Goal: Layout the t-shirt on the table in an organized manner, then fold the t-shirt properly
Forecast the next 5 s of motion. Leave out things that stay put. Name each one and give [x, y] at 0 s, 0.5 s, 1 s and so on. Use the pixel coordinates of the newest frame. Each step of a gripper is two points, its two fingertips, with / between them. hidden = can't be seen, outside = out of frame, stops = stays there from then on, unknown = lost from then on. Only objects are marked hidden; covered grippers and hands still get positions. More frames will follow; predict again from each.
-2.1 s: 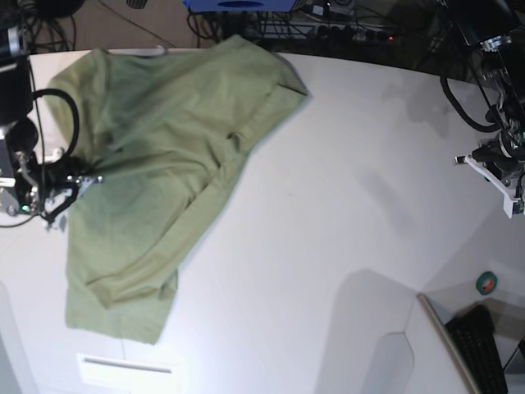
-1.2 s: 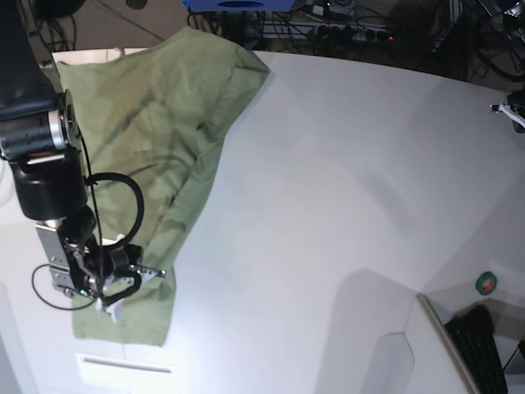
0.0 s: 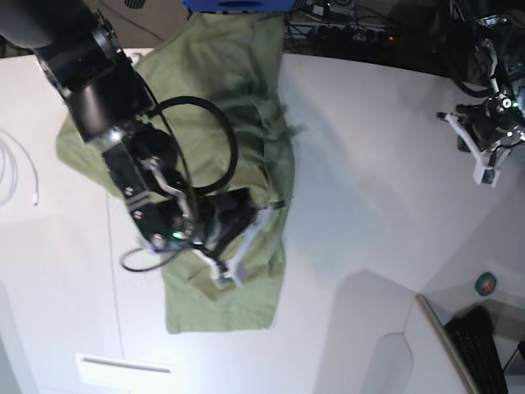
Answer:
green t-shirt: [206, 167] [205, 167] [207, 171] [211, 186] [212, 199] [212, 199] [212, 199] [212, 199] [210, 199] [219, 202] [232, 203]
robot's left gripper: [459, 147]/[459, 147] [289, 217]/[289, 217] [273, 200]/[273, 200] [307, 172]/[307, 172] [348, 216]/[348, 216] [338, 274]/[306, 271] [331, 282]/[296, 274] [335, 259]/[305, 253] [315, 269]/[313, 269] [368, 243]/[367, 243] [404, 183]/[391, 193]
robot's right gripper: [250, 217]/[249, 217] [145, 118]/[145, 118] [129, 107]/[128, 107] [103, 199]/[103, 199] [73, 260]/[73, 260] [96, 201]/[96, 201] [98, 185]/[97, 185] [98, 180]/[97, 180] [115, 183]/[115, 183] [111, 193]/[110, 192] [109, 191]/[108, 191]

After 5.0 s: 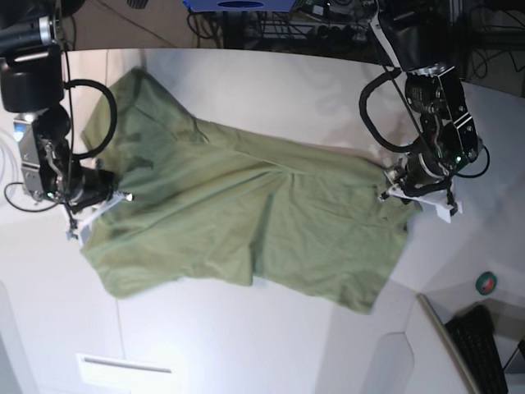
green t-shirt: [232, 203] [232, 201] [232, 199] [233, 199] [233, 199] [233, 199] [233, 199] [241, 198] [250, 196] [252, 195] [254, 197]
robot's left gripper: [404, 183]/[391, 193] [452, 164]/[424, 188] [404, 220]/[403, 220] [379, 219]/[372, 228] [399, 207]/[382, 231] [409, 203]/[389, 225] [403, 207]/[385, 224] [405, 196]/[387, 210] [415, 186]/[413, 188] [416, 191]/[394, 210] [414, 170]/[393, 188]
robot's right gripper: [109, 191]/[108, 191] [106, 188]/[106, 188] [117, 189]/[116, 189] [118, 189]/[118, 189] [119, 180]/[118, 180] [119, 177]/[118, 177] [119, 177]/[119, 176] [119, 176]/[119, 175] [116, 170]/[115, 169] [126, 195]/[126, 195] [165, 211]/[164, 211]

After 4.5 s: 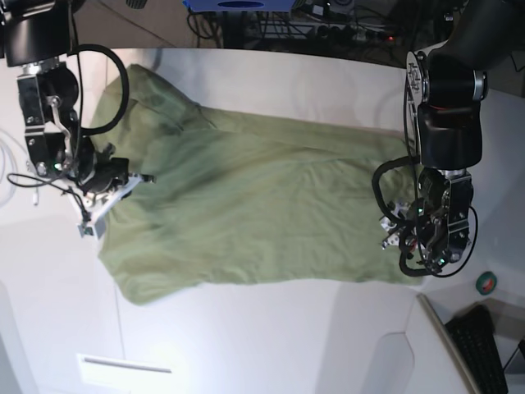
green t-shirt: [252, 195] [254, 197] [257, 194] [260, 183] [238, 176] [235, 180] [231, 186] stops
robot's left gripper: [416, 191]/[394, 210] [414, 170]/[393, 188] [410, 128]/[387, 142] [449, 152]/[430, 169] [436, 173]/[436, 173] [401, 209]/[401, 209] [388, 291]/[388, 291] [450, 233]/[449, 233] [464, 165]/[439, 166] [437, 168]/[410, 167] [417, 182]/[390, 178]
robot's right gripper: [126, 195]/[126, 195] [165, 211]/[164, 211] [150, 219]/[150, 219] [144, 220]/[143, 220] [124, 206]/[124, 206] [125, 202]/[124, 202] [121, 204]/[121, 204] [60, 175]/[60, 174] [61, 162]/[60, 161] [75, 156]/[74, 156] [75, 156]/[75, 156]

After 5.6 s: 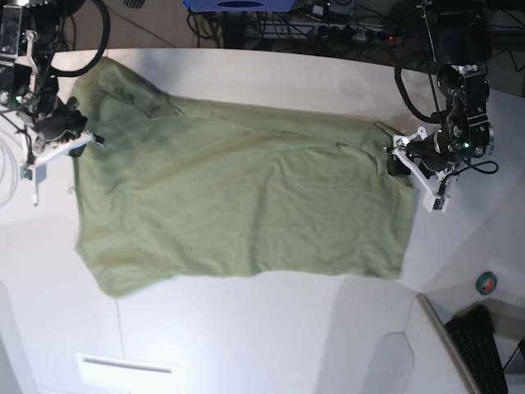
green t-shirt: [231, 188] [231, 188] [232, 188] [234, 186] [237, 183] [240, 178] [240, 177] [239, 197] [237, 221] stops
robot's left gripper: [417, 173]/[391, 171] [407, 179]/[403, 178] [411, 169]/[410, 169] [409, 130]/[408, 130] [426, 110]/[425, 109] [464, 122]/[440, 116] [391, 176]/[391, 176] [369, 205]/[369, 205] [373, 271]/[373, 271] [456, 158]/[456, 158] [468, 135]/[468, 135]
robot's right gripper: [75, 156]/[75, 156] [102, 153]/[102, 152] [109, 168]/[109, 168] [140, 169]/[139, 169] [138, 173]/[138, 173] [117, 181]/[116, 181] [100, 159]/[99, 158] [93, 177]/[93, 177] [73, 200]/[73, 200] [54, 171]/[54, 171] [122, 200]/[122, 200]

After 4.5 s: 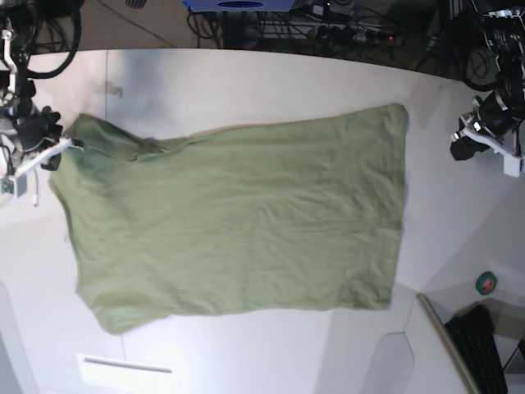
robot's left gripper: [456, 158]/[456, 158] [468, 135]/[468, 135] [472, 130]/[471, 130] [471, 135]/[471, 135] [447, 125]/[422, 128] [432, 106]/[409, 111] [411, 108]/[387, 112] [411, 107]/[387, 110] [410, 106]/[386, 109] [399, 119]/[375, 123] [395, 119]/[371, 124]
robot's right gripper: [54, 171]/[54, 171] [122, 200]/[122, 200] [133, 150]/[132, 150] [104, 139]/[104, 139] [66, 134]/[55, 130] [97, 132]/[71, 130] [91, 127]/[65, 124] [69, 123]/[44, 119] [70, 124]/[46, 119] [70, 125]/[45, 120] [73, 119]/[56, 107]

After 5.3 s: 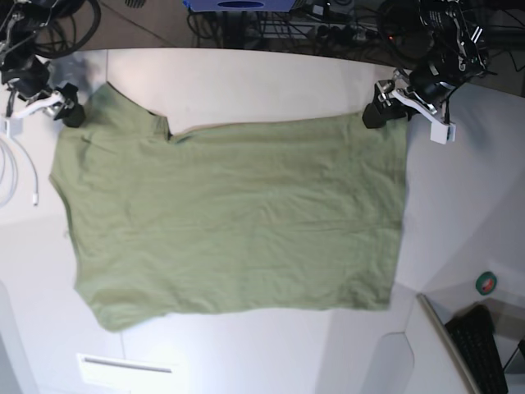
green t-shirt: [231, 213] [231, 213] [230, 214] [229, 215] [223, 223] [210, 241] [197, 260] [200, 232] [203, 198] [203, 210] [205, 217]
robot's left gripper: [393, 119]/[369, 124] [395, 119]/[372, 123] [385, 125]/[370, 129] [385, 118]/[384, 118] [382, 271]/[381, 271] outside [338, 313]/[338, 313] [360, 173]/[359, 173] [364, 121]/[363, 121] [356, 158]/[356, 158] [360, 178]/[359, 178]
robot's right gripper: [76, 124]/[61, 112] [94, 125]/[77, 115] [94, 125]/[76, 115] [85, 115]/[84, 115] [15, 255]/[15, 255] outside [3, 276]/[2, 276] [49, 145]/[49, 145] [60, 100]/[60, 100] [41, 148]/[41, 148] [43, 180]/[43, 180]

